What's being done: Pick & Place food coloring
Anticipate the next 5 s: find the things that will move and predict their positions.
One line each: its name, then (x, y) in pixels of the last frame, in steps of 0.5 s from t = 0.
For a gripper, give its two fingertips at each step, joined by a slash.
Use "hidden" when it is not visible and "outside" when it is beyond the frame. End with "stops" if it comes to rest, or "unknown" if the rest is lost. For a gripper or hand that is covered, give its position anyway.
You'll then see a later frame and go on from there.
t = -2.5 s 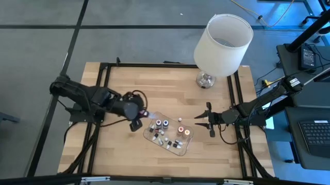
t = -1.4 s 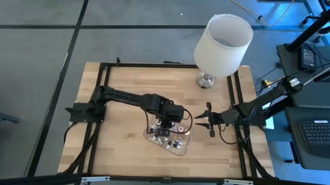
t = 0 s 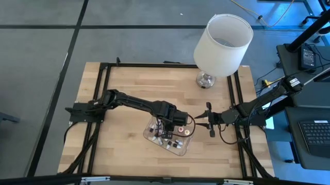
clear plastic tray of bottles: (168, 134) (168, 134) (168, 134) (168, 134) (167, 134) (164, 132) (160, 130) stops
red food coloring bottle: hidden (172, 127) (172, 127) (172, 127) (171, 127) (166, 124) (162, 123) stops
robot's left gripper: (171, 123)/(171, 127) (171, 122)/(171, 127) (167, 112)/(167, 118) (168, 117)/(166, 124) (147, 116)/(147, 122) (144, 119)/(144, 124) (140, 127)/(140, 132) (136, 124)/(136, 129) (134, 113)/(134, 119) stops
robot's right gripper: (195, 123)/(194, 118) (195, 123)/(195, 118) (195, 125)/(195, 120) (200, 134)/(198, 129) (196, 140)/(195, 135) (187, 143)/(188, 138) (182, 131)/(182, 126) (184, 132)/(184, 127) (198, 125)/(198, 120) (197, 121)/(198, 115) (190, 120)/(192, 110)

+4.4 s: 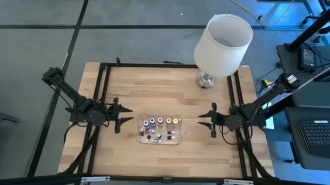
small white-capped dropper bottle: (179, 120) (179, 120) (179, 120) (179, 120) (179, 120) (181, 120) (182, 118) (175, 126) hidden hidden (169, 141)
robot's right gripper: (198, 122)/(198, 117) (192, 118)/(194, 108) (185, 122)/(185, 113) (181, 124)/(180, 116) (180, 124)/(179, 118) (181, 122)/(180, 120) (186, 116)/(186, 114) (175, 126)/(175, 124) (171, 135)/(171, 132) (172, 137)/(172, 135) (173, 138)/(172, 134)

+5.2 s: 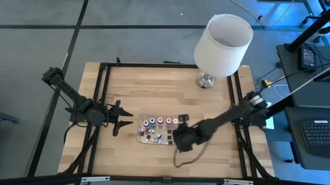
robot's left gripper: (134, 116)/(134, 122) (132, 114)/(130, 120) (129, 104)/(128, 110) (130, 104)/(129, 109) stops
robot's right gripper: (177, 134)/(177, 130) (193, 125)/(192, 121) (199, 114)/(199, 110) (202, 110)/(202, 106) (205, 104)/(205, 101) (206, 98)/(207, 94) stops

